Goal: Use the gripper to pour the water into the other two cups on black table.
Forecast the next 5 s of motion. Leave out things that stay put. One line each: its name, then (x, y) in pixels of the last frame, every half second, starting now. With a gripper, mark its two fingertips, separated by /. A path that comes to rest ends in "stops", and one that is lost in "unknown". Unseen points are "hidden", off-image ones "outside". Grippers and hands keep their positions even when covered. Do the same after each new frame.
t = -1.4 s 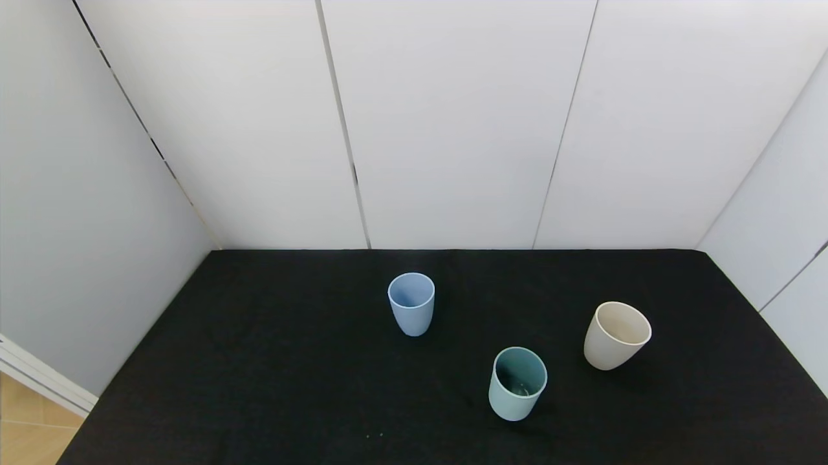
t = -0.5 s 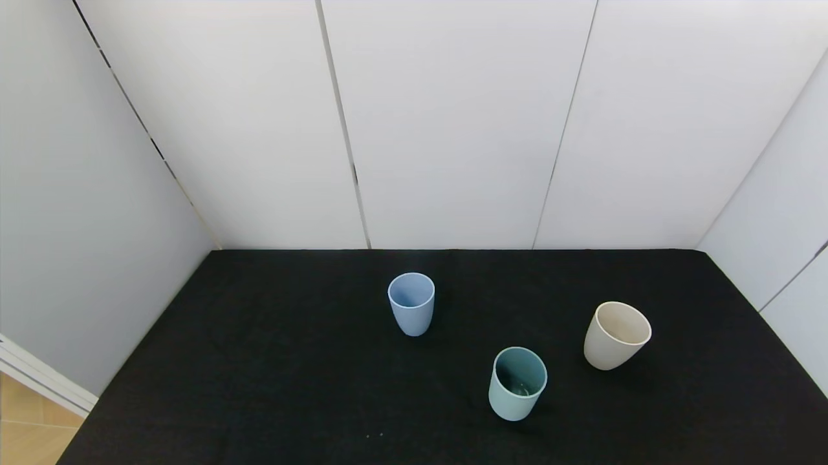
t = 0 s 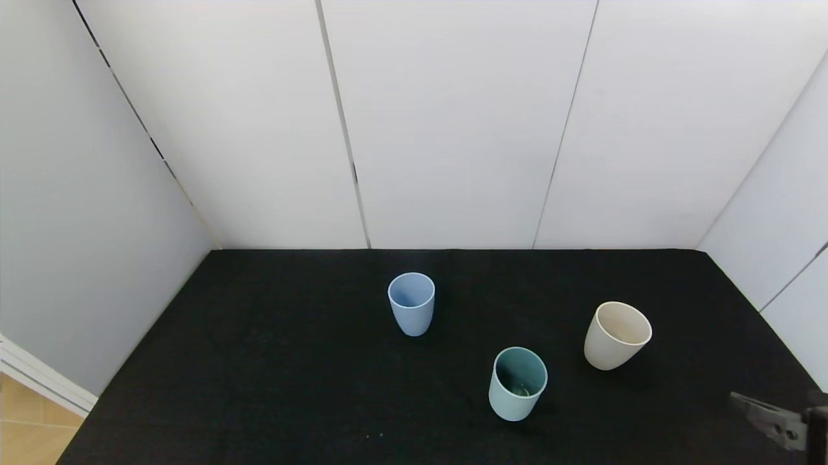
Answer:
cream cup: (616, 336) (616, 336) (616, 336) (616, 336) (616, 336) (616, 336) (616, 336) (616, 336) (617, 335) (624, 315) (628, 298)
robot's right gripper: (738, 399)/(814, 396) (667, 378)/(730, 374) (641, 378)/(700, 373) (623, 358)/(678, 356) (600, 353)/(653, 349) (589, 337)/(640, 334) (586, 330)/(636, 327) (586, 330)/(635, 327) (592, 329)/(630, 326) (597, 312)/(637, 308) (599, 293)/(640, 282)

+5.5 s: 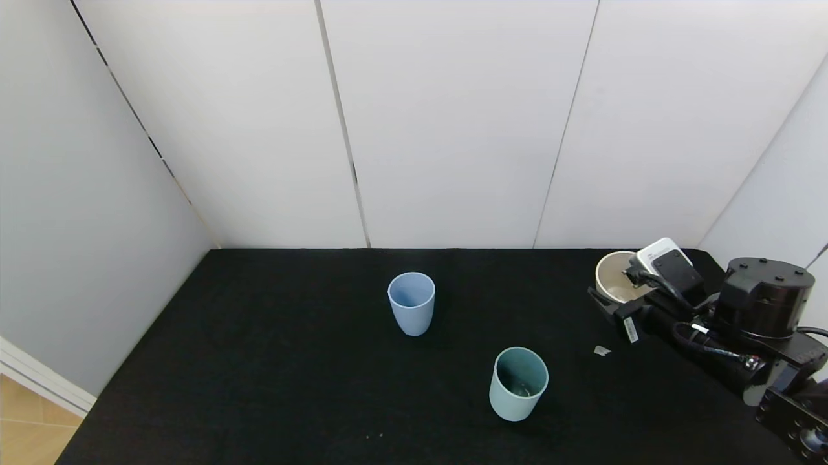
cream cup: (626, 287) (606, 289) (590, 309) (576, 311) (564, 311) (563, 304) (562, 305) (559, 307) (556, 308) stops
robot's right gripper: (595, 291)/(637, 269) (580, 298)/(619, 265) (567, 321)/(598, 279) (558, 335)/(580, 290) (549, 323)/(566, 279) (549, 317)/(562, 273) (549, 320)/(558, 276) (550, 322)/(554, 278) (546, 323)/(549, 279) stops

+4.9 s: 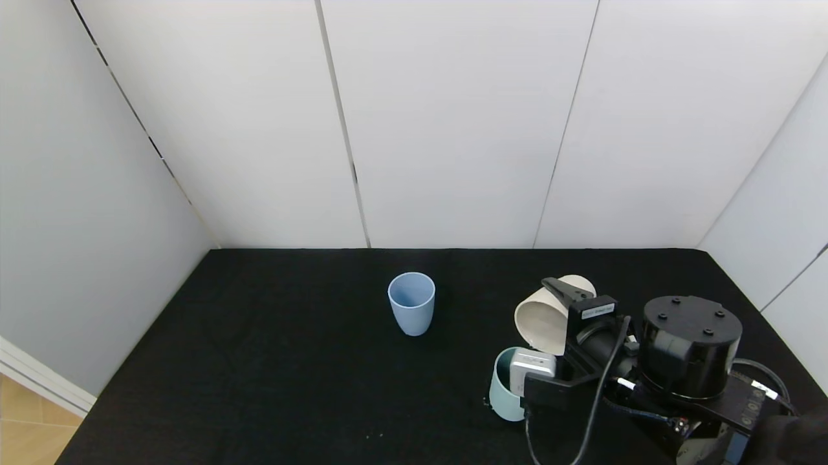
cream cup: (555, 314) (554, 316) (551, 293) (529, 254) (486, 246) (463, 233) (461, 244) (458, 249) (455, 248) (452, 247) (458, 244)
robot's right gripper: (545, 329)/(548, 285) (539, 332)/(554, 286) (536, 306)/(563, 264) (511, 269)/(541, 229) (473, 264)/(497, 225) (454, 249)/(474, 211) (443, 257)/(453, 220) (442, 266)/(445, 228) (444, 266)/(439, 229) (443, 264)/(433, 227) (436, 256)/(428, 219)

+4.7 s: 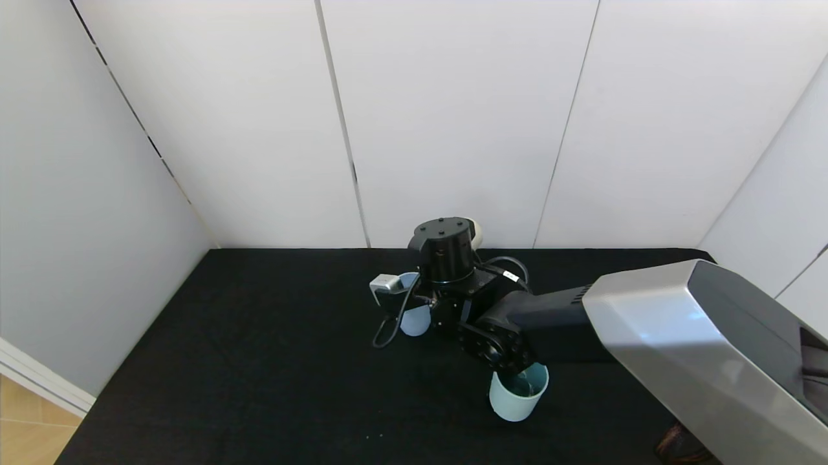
cream cup: (452, 247) (462, 243) (476, 238) (512, 229) (553, 244) (582, 265) (607, 286) (632, 307) (634, 325) (623, 325) (616, 332)
robot's right gripper: (442, 264)/(431, 227) (435, 256)/(431, 218) (450, 246)/(465, 209) (504, 231)/(534, 199) (535, 244)/(576, 222) (566, 264)/(612, 250) (589, 276)/(635, 266) (602, 299)/(644, 295) (606, 319)/(647, 316) (595, 318)/(635, 315) (590, 324)/(628, 321)

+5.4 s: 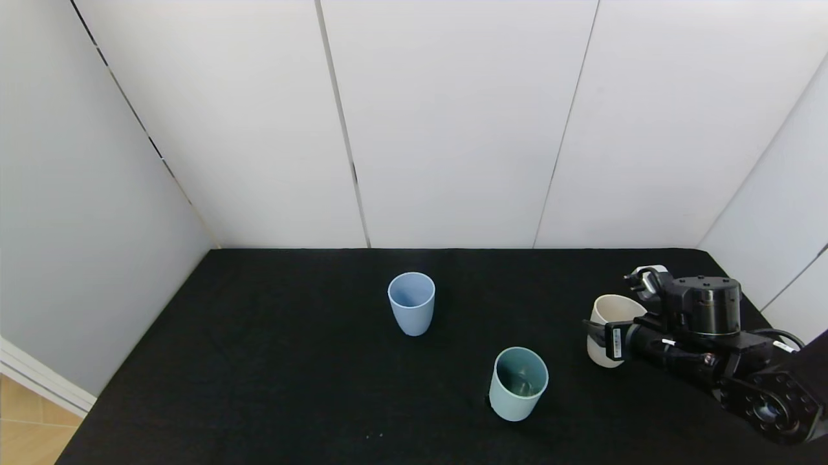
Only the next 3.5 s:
robot's right gripper: (588, 324)/(629, 320) (584, 322)/(631, 317) (595, 290)/(647, 287) (637, 263)/(700, 256) (763, 321)/outside outside outside outside

